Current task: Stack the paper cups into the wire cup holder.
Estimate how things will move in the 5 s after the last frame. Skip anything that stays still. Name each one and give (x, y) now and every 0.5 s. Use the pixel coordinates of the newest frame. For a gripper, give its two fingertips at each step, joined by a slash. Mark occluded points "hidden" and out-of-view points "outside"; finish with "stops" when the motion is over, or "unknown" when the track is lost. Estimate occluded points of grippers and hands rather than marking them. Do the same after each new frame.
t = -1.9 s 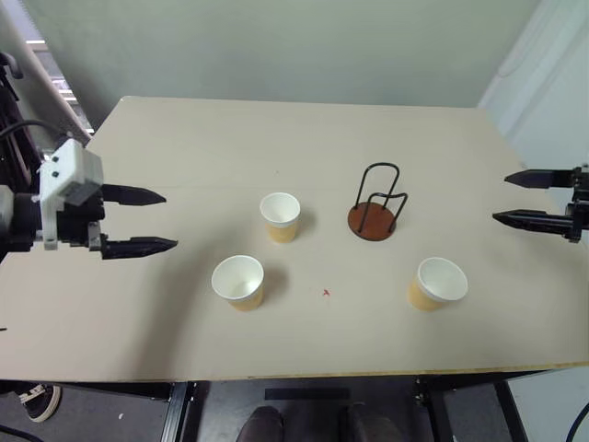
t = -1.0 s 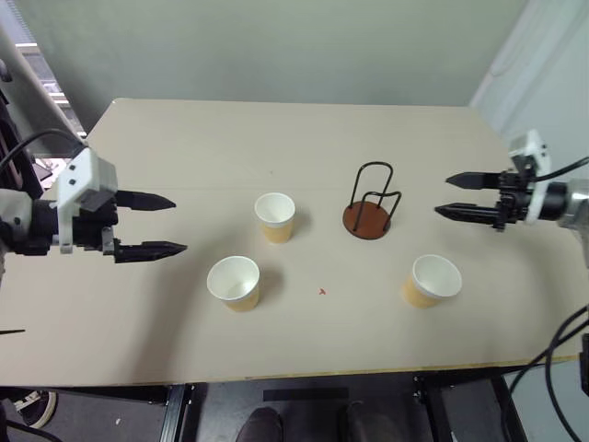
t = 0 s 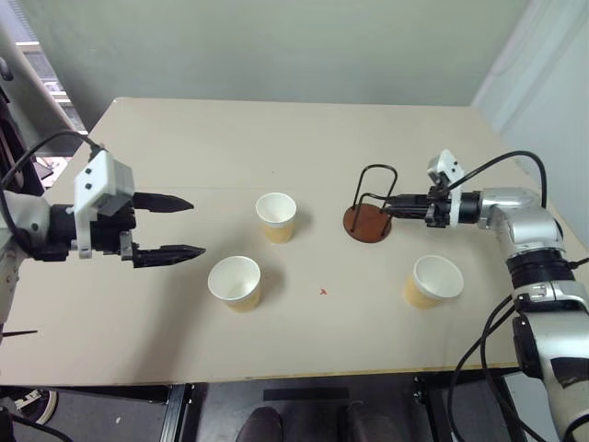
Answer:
wire cup holder with wooden base: (371, 206) (350, 246) (323, 285) (322, 287) (321, 289) stops
yellow paper cup: (433, 281) (433, 281) (432, 281) (432, 281) (432, 282) (429, 281) (426, 278) (408, 225) (362, 235) (343, 254) (322, 280)
left gripper: (194, 206)/(206, 250) (193, 203)/(205, 246) (211, 220)/(214, 269) (222, 232)/(221, 283) (234, 244)/(229, 297) (244, 254)/(237, 307) (246, 257)/(240, 310) (244, 256)/(239, 308) (243, 259)/(239, 311) (238, 247)/(234, 301) (221, 234)/(218, 290)
right gripper: (385, 200)/(381, 210) (366, 236)/(364, 243) (338, 276)/(339, 285) (367, 266)/(371, 286) (396, 256)/(402, 288) (418, 263)/(425, 300) (430, 276)/(426, 297) (427, 227)/(409, 249) (382, 236)/(368, 262) (360, 255)/(350, 280) (339, 236)/(357, 286)

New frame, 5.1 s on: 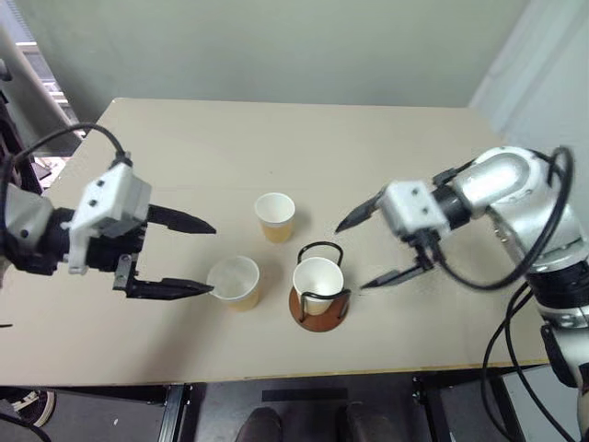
wire cup holder with wooden base: (319, 291) (318, 291) (319, 291) (323, 291) (328, 291) (329, 291) (329, 291) (327, 291) (333, 292) stops
yellow paper cup: (318, 285) (317, 285) (318, 285) (322, 286) (327, 286) (328, 287) (329, 288) (326, 287) (332, 287) stops
yellow paper cup: (235, 283) (233, 285) (235, 286) (274, 263) (323, 241) (328, 252) (329, 262) (328, 276) (334, 280) stops
yellow paper cup: (275, 217) (274, 217) (276, 217) hidden hidden hidden hidden (283, 218) (287, 218) (298, 197) (345, 151)
left gripper: (217, 231)/(214, 287) (236, 279)/(225, 327) (236, 291)/(241, 303) (271, 268)/(278, 283) (317, 247)/(322, 265) (321, 262)/(323, 278) (326, 265)/(321, 285) (296, 207)/(285, 246) (290, 214)/(282, 244) (295, 201)/(300, 212) (330, 156)/(340, 178)
right gripper: (335, 231)/(360, 287) (480, 180)/(500, 241) (463, 181)/(481, 253) (475, 167)/(490, 240) (491, 149)/(502, 226) (488, 155)/(495, 231) (484, 160)/(490, 235) (484, 163)/(490, 238) (485, 162)/(488, 236) (488, 160)/(491, 234) (496, 151)/(500, 230)

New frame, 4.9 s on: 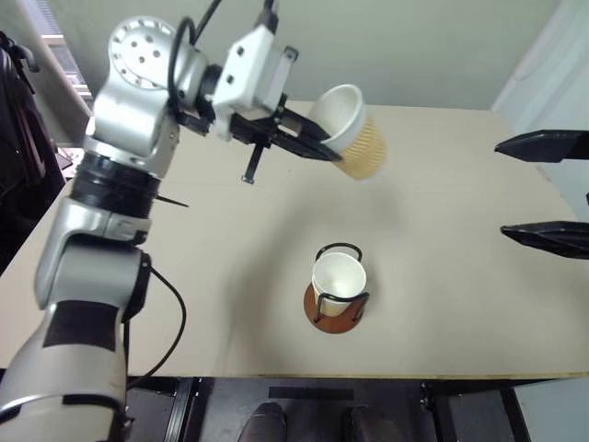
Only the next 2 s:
yellow paper cup: (348, 132) (336, 228) (336, 245) (336, 261) (334, 268)
left gripper: (331, 137)/(343, 159) (323, 233)/(327, 250) (331, 231)/(318, 260) (339, 230)/(309, 270) (335, 199)/(307, 249)
right gripper: (494, 149)/(500, 229) (501, 158)/(503, 234) (499, 163)/(502, 238) (498, 168)/(500, 242) (495, 170)/(492, 233)

